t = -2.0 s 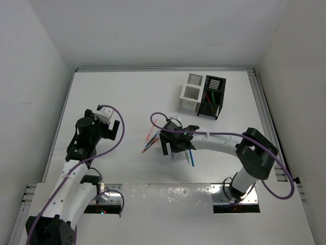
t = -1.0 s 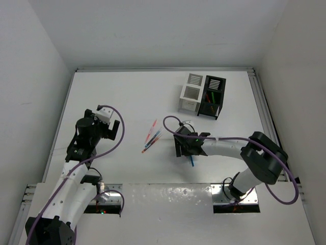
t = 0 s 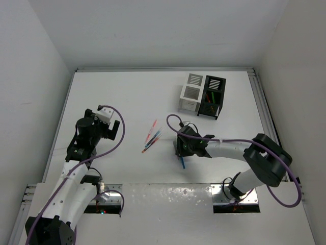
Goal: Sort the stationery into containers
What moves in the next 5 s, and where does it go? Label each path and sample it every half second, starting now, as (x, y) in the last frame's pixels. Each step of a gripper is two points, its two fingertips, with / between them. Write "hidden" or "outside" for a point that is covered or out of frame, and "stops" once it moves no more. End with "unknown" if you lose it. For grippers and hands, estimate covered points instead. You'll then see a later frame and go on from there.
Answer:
solid blue pen: (181, 156) (181, 157) (180, 157) (184, 157) (191, 157) (197, 156) (202, 156) (202, 156) (197, 154) (209, 152) (219, 151)
purple highlighter pen: (176, 152) (176, 152) (177, 153) (179, 152) (184, 151) (187, 152) stops
robot's right gripper: (177, 154)/(181, 153) (177, 156)/(185, 154) (178, 157)/(179, 157) (181, 156)/(183, 156) (186, 156)/(187, 156) (189, 158)/(196, 156) (193, 154)/(207, 153) (197, 157)/(205, 157) (196, 153)/(197, 153) (196, 152)/(197, 152) (209, 145)/(221, 146)

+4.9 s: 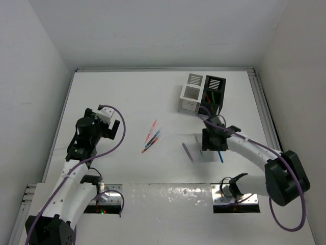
solid blue pen: (219, 151) (218, 150) (217, 150) (209, 147) (217, 136) (239, 127) hidden hidden hidden hidden (263, 131)
robot's left gripper: (96, 117)/(115, 125) (95, 116)/(114, 124) (95, 116)/(114, 124) (98, 116)/(116, 124) (99, 116)/(117, 125) (97, 116)/(115, 124) (96, 116)/(114, 124) (95, 109)/(114, 118) stops
robot's right gripper: (205, 149)/(216, 149) (215, 148)/(224, 150) (219, 153)/(219, 153) (208, 150)/(208, 150) (213, 139)/(213, 139) (238, 132)/(238, 132) (249, 132)/(249, 132) (257, 136)/(257, 136) (259, 136)/(260, 136) (259, 136)/(260, 136) (262, 135)/(263, 135)

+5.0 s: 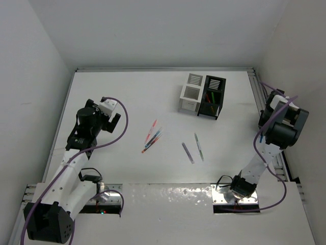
robot's right gripper: (262, 135)/(263, 135) (262, 135)/(263, 135) (260, 131)/(262, 132) (260, 130)/(262, 131) (260, 130)/(263, 131) (260, 130)/(263, 132) (260, 128)/(263, 129) (262, 127)/(265, 129) (263, 127)/(266, 129) stops

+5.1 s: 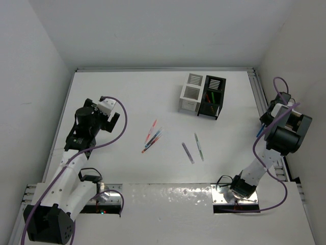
solid blue pen: (263, 127) (264, 128) (264, 130) (255, 112) (232, 81) (214, 88) hidden hidden hidden hidden (219, 99)
robot's left gripper: (94, 108)/(112, 118) (94, 108)/(112, 118) (93, 108)/(112, 118) (95, 108)/(113, 117) (95, 108)/(114, 117) (94, 109)/(113, 118) (94, 110)/(113, 118) (94, 110)/(113, 118) (95, 110)/(114, 118) (130, 112)/(141, 120) (145, 120)/(155, 126)
robot's right gripper: (264, 124)/(266, 127) (264, 127)/(267, 129) (265, 129)/(266, 130) (258, 106)/(259, 107) (232, 72)/(232, 72) (211, 73)/(211, 73) (212, 89)/(212, 89) (212, 91)/(216, 90) (207, 88)/(220, 86) (202, 111)/(206, 110) (207, 127)/(213, 126)

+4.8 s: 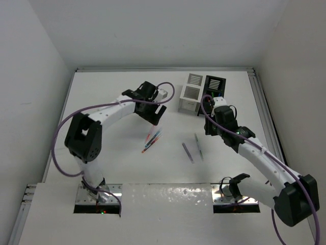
pink highlighter pen: (151, 131) (151, 131) (150, 131) (146, 131) (144, 108) (151, 92) (158, 96) (159, 95) (207, 68) hidden hidden
robot's left gripper: (145, 117)/(156, 124) (146, 124)/(156, 129) (149, 128)/(154, 130) (148, 128)/(149, 128) (145, 106)/(146, 106) (153, 92)/(154, 93) (161, 94)/(162, 95) (154, 86)/(168, 101) (132, 100)/(149, 111) (122, 108)/(140, 116) (119, 108)/(137, 114)
robot's right gripper: (205, 127)/(211, 126) (208, 127)/(214, 127) (208, 129)/(214, 128) (209, 128)/(216, 128) (202, 125)/(208, 124) (165, 92)/(174, 88) (158, 85)/(163, 83) (160, 85)/(160, 85) (208, 54)/(209, 54) (220, 65)/(221, 65) (217, 74)/(218, 74)

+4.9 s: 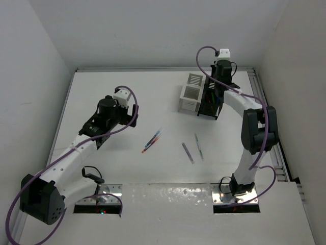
green highlighter pen: (199, 146) (199, 146) (199, 146) (199, 146) (199, 146) (201, 145) (202, 107) (202, 71) hidden hidden hidden
robot's left gripper: (120, 108)/(137, 114) (117, 108)/(135, 114) (118, 107)/(136, 113) (112, 108)/(130, 113) (108, 114)/(127, 117) (105, 116)/(124, 118) (102, 115)/(121, 117) (98, 116)/(117, 116) (96, 116)/(114, 116) (96, 116)/(115, 115) (97, 114)/(116, 114)
robot's right gripper: (217, 72)/(218, 72) (217, 78)/(218, 78) (208, 78)/(221, 76) (184, 125)/(196, 121) (192, 146)/(202, 144) (199, 143)/(199, 143) (192, 114)/(192, 113) (210, 66)/(211, 66) (217, 68)/(217, 68) (214, 79)/(219, 78) (199, 87)/(200, 87)

